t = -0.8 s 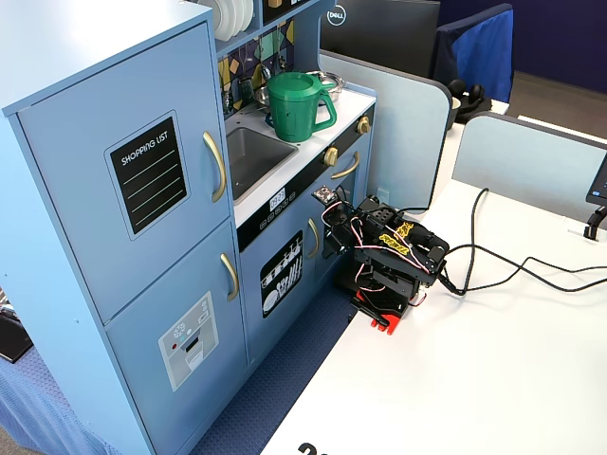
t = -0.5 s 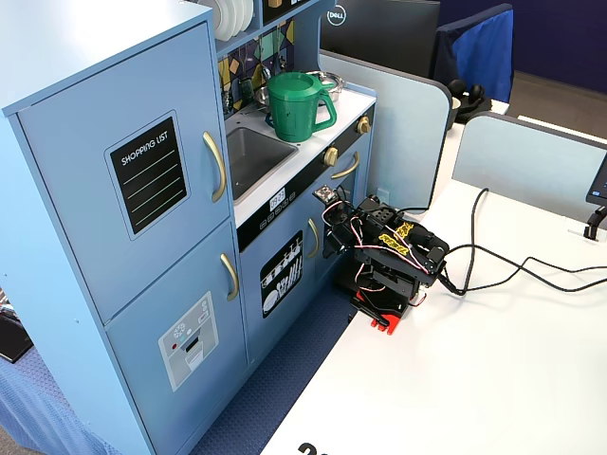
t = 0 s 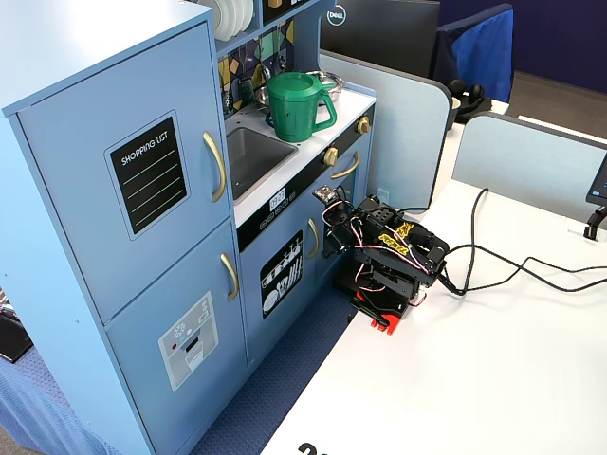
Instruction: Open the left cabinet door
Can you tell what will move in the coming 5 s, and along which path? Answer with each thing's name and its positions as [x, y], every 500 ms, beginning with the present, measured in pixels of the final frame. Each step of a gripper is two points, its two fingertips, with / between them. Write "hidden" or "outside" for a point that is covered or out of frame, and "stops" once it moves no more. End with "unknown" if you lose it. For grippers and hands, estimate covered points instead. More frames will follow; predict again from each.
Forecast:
blue cabinet door with shopping list: [138, 168] [138, 168] [138, 168] [138, 168] [138, 168] [141, 170] [157, 177] [158, 178] [163, 186] [169, 197] [176, 207]
black robot gripper: [327, 254]/[323, 257] [300, 224]/[297, 230] [272, 194]/[271, 203] [252, 181]/[251, 195] [235, 172]/[232, 191] [219, 174]/[219, 198] [236, 202]/[241, 232] [265, 181]/[266, 208] [270, 198]/[271, 221] [268, 227]/[271, 248] [267, 257]/[271, 274]

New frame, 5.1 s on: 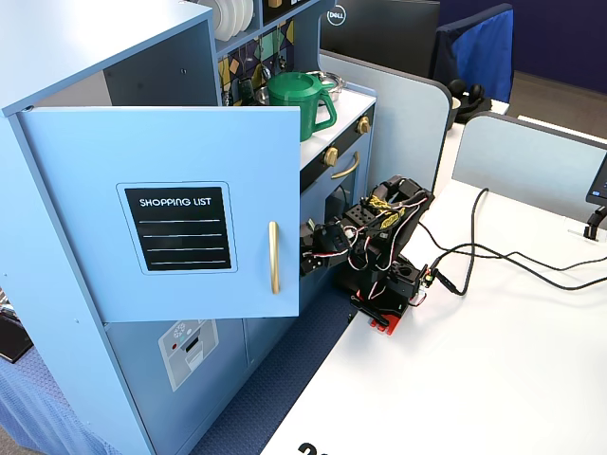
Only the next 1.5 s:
black robot gripper: [267, 263]/[271, 280] [288, 262]/[289, 274] [309, 262]/[307, 269] [325, 262]/[322, 264]

